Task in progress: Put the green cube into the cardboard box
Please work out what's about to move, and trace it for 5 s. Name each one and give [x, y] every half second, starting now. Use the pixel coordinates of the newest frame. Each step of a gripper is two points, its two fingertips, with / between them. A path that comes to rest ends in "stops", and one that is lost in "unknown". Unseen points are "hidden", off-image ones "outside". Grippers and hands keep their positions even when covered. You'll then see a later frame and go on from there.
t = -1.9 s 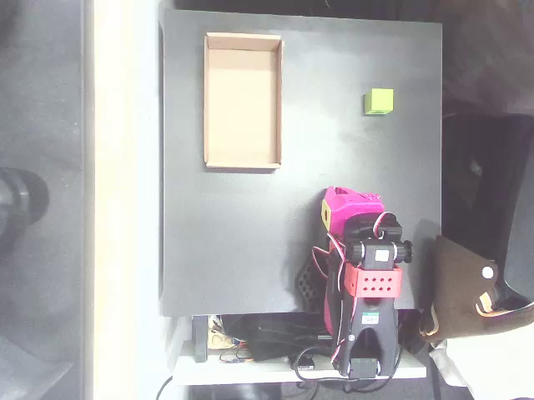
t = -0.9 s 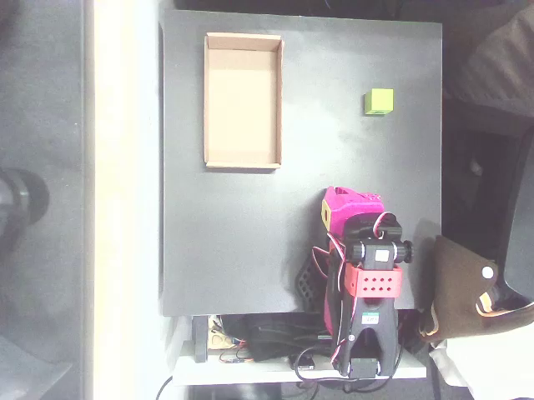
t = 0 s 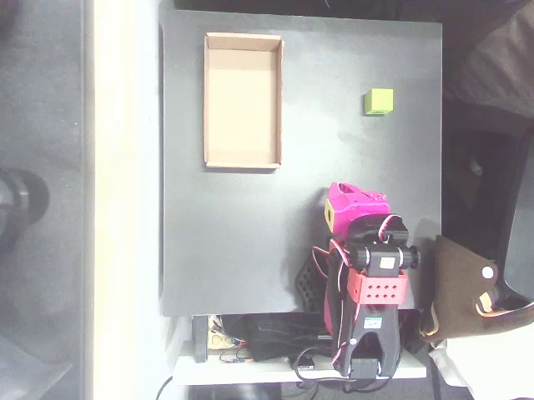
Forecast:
gripper: [337, 187]/[337, 187] [355, 160]/[355, 160] [380, 106]/[380, 106] [428, 67]/[428, 67] [427, 50]/[440, 54] [403, 68]/[440, 79] [372, 70]/[415, 77] [359, 91]/[399, 97] [354, 96]/[393, 102] [356, 98]/[393, 105] [355, 99]/[380, 103]

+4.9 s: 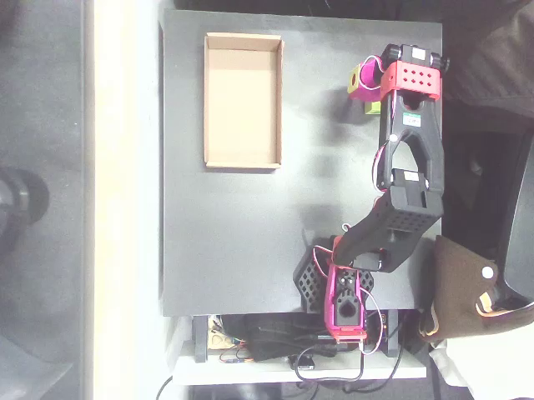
green cube: [379, 102] [369, 101] [380, 90] [403, 52] [365, 33] [261, 60] [256, 77] [250, 93] [246, 107] stops
gripper: [355, 99]/[388, 104] [356, 98]/[371, 101] [370, 81]/[386, 84] [398, 39]/[418, 42] [348, 25]/[370, 23] [243, 57]/[264, 46] [223, 80]/[240, 69] [231, 105]/[246, 96] [234, 112]/[248, 104] [234, 113]/[259, 97] [233, 104]/[261, 87]

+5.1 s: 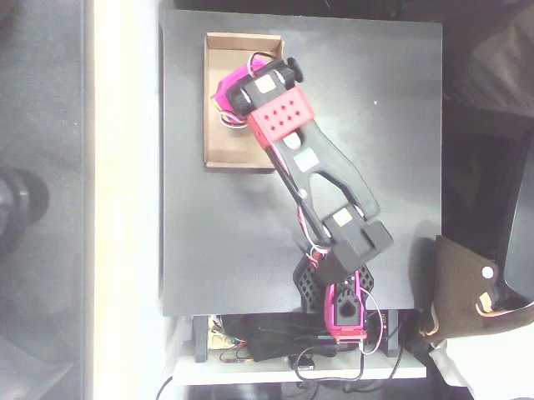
gripper: [230, 97]/[260, 79] [229, 64]/[268, 42] [303, 39]/[354, 22] [417, 25]/[471, 29] [443, 50]/[456, 53] [399, 109]/[403, 109] [357, 148]/[361, 149] [344, 171]/[347, 172] [337, 181]/[340, 181] [335, 191]/[338, 191] [335, 191]/[338, 192]

